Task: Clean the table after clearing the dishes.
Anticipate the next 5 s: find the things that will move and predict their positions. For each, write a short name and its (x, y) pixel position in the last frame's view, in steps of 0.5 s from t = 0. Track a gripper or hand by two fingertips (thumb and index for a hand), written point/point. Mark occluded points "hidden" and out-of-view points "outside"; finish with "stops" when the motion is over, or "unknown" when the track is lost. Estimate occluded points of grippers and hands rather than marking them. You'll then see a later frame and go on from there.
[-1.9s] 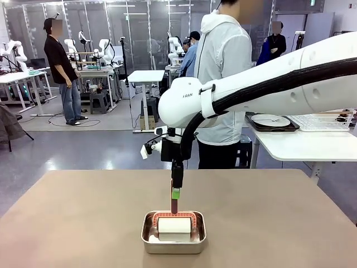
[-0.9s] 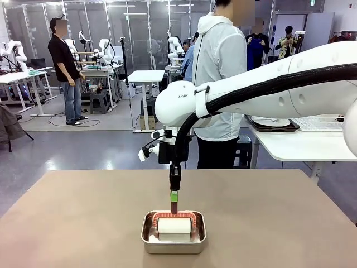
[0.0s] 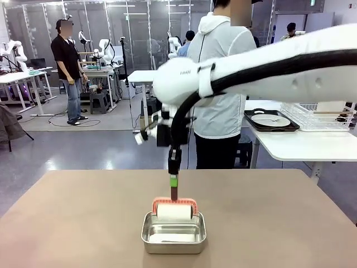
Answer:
pink lint roller: (175, 202) (209, 192) (227, 194) (232, 192) (230, 191) (224, 195) (223, 201) (249, 204) (290, 205) (317, 204) (337, 200)
metal fork: (267, 119) (267, 119) hidden hidden hidden (258, 80) hidden hidden hidden (281, 85) (293, 92)
blue coat: hidden hidden (182, 82) (155, 84) (118, 84) (85, 82) (63, 81) (56, 78) (62, 75) (77, 78) (90, 79)
hand on the left: outside outside outside (273, 116)/(277, 119) (269, 105)/(272, 108) (262, 88)/(265, 90) (256, 84)/(260, 86) (258, 83)/(261, 86) (256, 83)/(259, 87) (270, 82)/(272, 85) (292, 84)/(294, 88)
robot's right gripper: (175, 183)/(174, 185) (209, 160)/(205, 161) (242, 182)/(236, 180) (242, 180)/(236, 179) (249, 177)/(244, 173) (236, 184)/(232, 180) (234, 194)/(230, 191) (259, 197)/(255, 193) (308, 196)/(303, 193) (332, 192)/(327, 189) (346, 184)/(339, 183)

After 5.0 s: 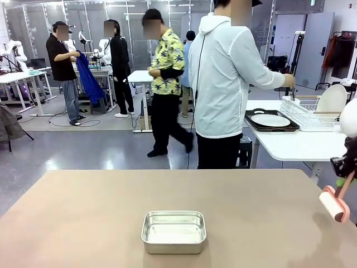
pink lint roller: (337, 200) (326, 183) (322, 179) (319, 176) (318, 176) (255, 151) (185, 180) (170, 200) (172, 208) (173, 213) (173, 217)
metal fork: (293, 92) (293, 98) (293, 100) (293, 101) (293, 101) (293, 101) hidden hidden hidden hidden hidden
dark grey cloth: hidden hidden hidden (253, 98) (258, 92) hidden hidden hidden hidden hidden hidden
blue coat: (90, 79) (88, 79) (85, 80) (82, 82) (83, 82) (85, 84) (87, 85) (84, 85) (72, 78) (62, 69) (57, 62)
hand on the left: (292, 84)/(294, 88) (285, 99)/(288, 103) (277, 112)/(280, 115) (271, 122)/(274, 126) (268, 112)/(271, 115) outside outside outside outside outside outside
robot's right gripper: (346, 184)/(339, 183) (324, 157)/(318, 156) (328, 160)/(321, 159) (328, 160)/(321, 160) (328, 160)/(321, 160) (270, 131)/(266, 133) (179, 160)/(177, 164) (168, 183)/(167, 188) (170, 192)/(169, 197) (171, 199)/(170, 203) (175, 191)/(171, 205)

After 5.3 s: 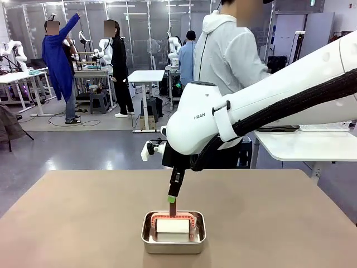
blue coat: (59, 60) (58, 63) (57, 68) (58, 70) (59, 70) (60, 70) (61, 68) (58, 68) (59, 67) (64, 66) (66, 67)
hand on the left: outside outside outside outside (227, 142)/(221, 145) (237, 139)/(232, 143) (240, 139)/(234, 143) (222, 140)/(216, 144) (178, 147)/(173, 151) (130, 150)/(128, 155) (131, 153)/(129, 158)
hand on the right: outside outside outside outside outside outside outside (230, 126)/(230, 130) (215, 136)/(216, 141) (190, 148)/(192, 153) (186, 154)/(188, 159)
robot's right gripper: (175, 186)/(170, 202) (174, 175)/(169, 193) (175, 175)/(170, 193) (175, 175)/(170, 193) (175, 167)/(167, 181) (226, 144)/(222, 135) (342, 165)/(352, 141) outside outside stops

